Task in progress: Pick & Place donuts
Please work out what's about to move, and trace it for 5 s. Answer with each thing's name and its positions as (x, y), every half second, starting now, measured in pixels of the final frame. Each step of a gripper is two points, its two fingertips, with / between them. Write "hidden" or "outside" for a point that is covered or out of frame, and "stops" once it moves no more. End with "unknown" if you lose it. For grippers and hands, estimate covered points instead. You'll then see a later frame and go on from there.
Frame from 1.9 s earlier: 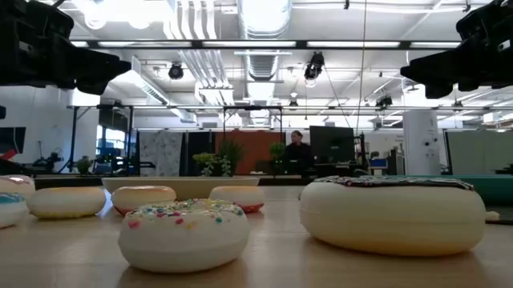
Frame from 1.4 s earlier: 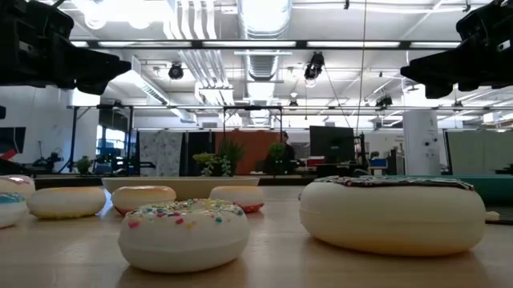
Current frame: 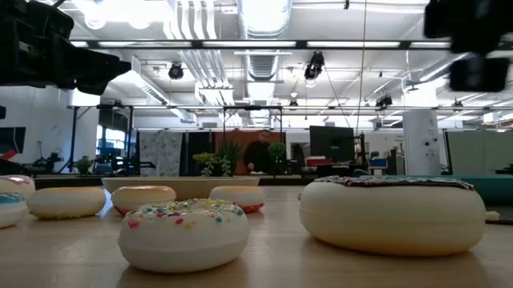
pale donut with dark drizzle: hidden hidden hidden hidden hidden hidden hidden (355, 64) (345, 53) (334, 38) (323, 15)
robot's left gripper: (127, 76)/(118, 73) (127, 78)/(118, 75) (127, 78)/(118, 75) (127, 79)/(118, 75) (127, 79)/(118, 76) (127, 79)/(118, 76) (127, 80)/(118, 77) (127, 80)/(118, 77) (138, 52)/(135, 37) (176, 64)/(177, 49) (252, 30)/(250, 12)
robot's right gripper: outside/(448, 17) outside outside outside outside outside (372, 24)/(373, 25) (357, 53)/(358, 54) (345, 34)/(345, 35) (329, 21)/(329, 22) outside

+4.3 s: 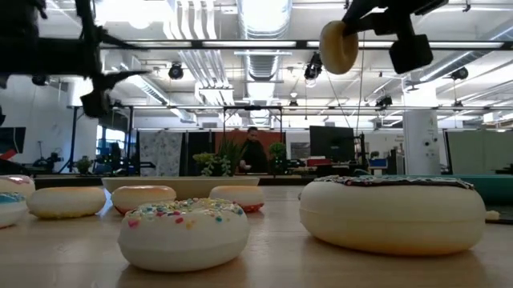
pale donut with dark drizzle: (338, 47) (327, 24) (316, 2) hidden hidden hidden hidden hidden hidden hidden hidden
robot's left gripper: (155, 70)/(155, 55) (225, 63)/(227, 46) (273, 31)/(271, 13) (281, 0)/outside outside outside outside outside outside outside outside
robot's right gripper: (337, 32)/(337, 32) outside outside outside outside outside outside outside outside outside outside

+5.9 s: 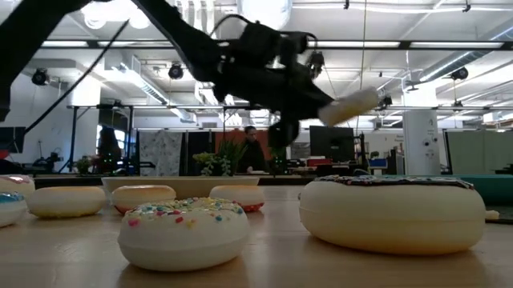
pale donut with dark drizzle: (350, 107) (370, 138) (390, 168) (385, 167) (384, 167) (385, 172) (386, 179) stops
robot's left gripper: (340, 113)/(340, 112) (381, 160)/(385, 155) (368, 169)/(376, 160) (360, 168)/(368, 163) (366, 159)/(373, 155) (356, 159)/(366, 150) (316, 119)/(320, 110) (231, 86)/(231, 68) (186, 91)/(183, 72) (178, 93)/(174, 75) (178, 94)/(174, 76)
robot's right gripper: outside outside outside outside outside outside outside (416, 43)/(421, 73) (390, 142)/(399, 156) (384, 179)/(398, 184) (379, 230)/(394, 223)

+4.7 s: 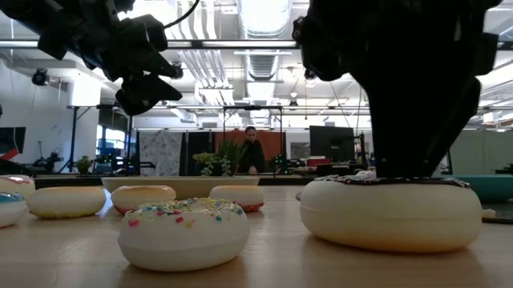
large chocolate frosted donut: (391, 214) (403, 187) (432, 131) (438, 143) (440, 162) (435, 160) (443, 181) stops
robot's left gripper: (178, 94)/(174, 76) (177, 95)/(173, 77) (177, 95)/(173, 77) (177, 95)/(174, 77) (179, 97)/(178, 80) (179, 98)/(178, 80) (181, 98)/(181, 79) (115, 128)/(111, 112) (23, 143)/(13, 137) outside outside
robot's right gripper: (387, 204)/(402, 202) (372, 235)/(387, 231) (407, 150)/(409, 151) (485, 146)/(487, 146) (449, 172)/(453, 172) (433, 162)/(456, 164) (416, 142)/(439, 145) (320, 96)/(334, 109) (309, 104)/(323, 114) stops

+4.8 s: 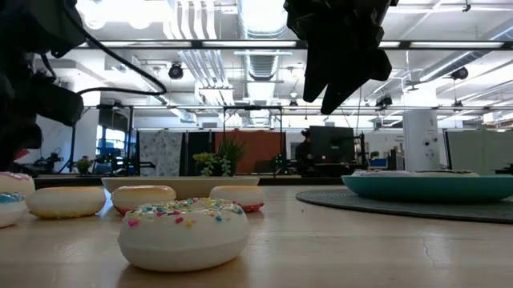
large pink frosted donut: (3, 190) (9, 180) (55, 131) (147, 79) (198, 64) (211, 66) (248, 81) (373, 103) (408, 128) (444, 152) (465, 167)
robot's left gripper: outside outside (59, 112)/(59, 111) (161, 89)/(161, 89) (206, 66)/(206, 66) (206, 72)/(207, 65) (194, 78)/(196, 59) (153, 103)/(155, 88) (147, 111)/(149, 97) (146, 111)/(149, 96) (108, 138)/(103, 125)
robot's right gripper: (308, 103)/(322, 114) (309, 103)/(325, 114) (260, 74)/(280, 97) (198, 28)/(221, 68) (198, 28)/(223, 71) (217, 58)/(227, 73) (247, 79)/(248, 80) (401, 87)/(403, 88) (448, 147)/(452, 149) (464, 146)/(488, 151) (410, 83)/(432, 96)

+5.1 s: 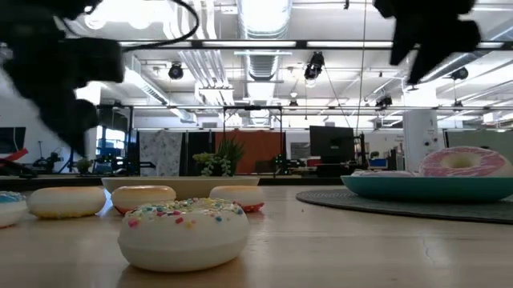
small blue frosted donut: (2, 210) (2, 210) (2, 210) (23, 191) (98, 127) (153, 174) hidden hidden hidden hidden hidden
robot's left gripper: (78, 151)/(66, 133) (13, 156)/outside outside outside (116, 134)/(116, 134) (141, 160)/(141, 160) (94, 108)/(85, 96) (67, 157)/(44, 161) (69, 200)/(48, 210) (55, 175)/(54, 176) outside
robot's right gripper: (393, 69)/(409, 85) (348, 83)/(352, 91) (354, 68)/(357, 76) (363, 63)/(363, 71) (355, 63)/(359, 70) (354, 60)/(363, 70) (357, 61)/(363, 70) (350, 68)/(354, 74) (351, 69)/(355, 75) (347, 64)/(352, 73) outside/(248, 9)

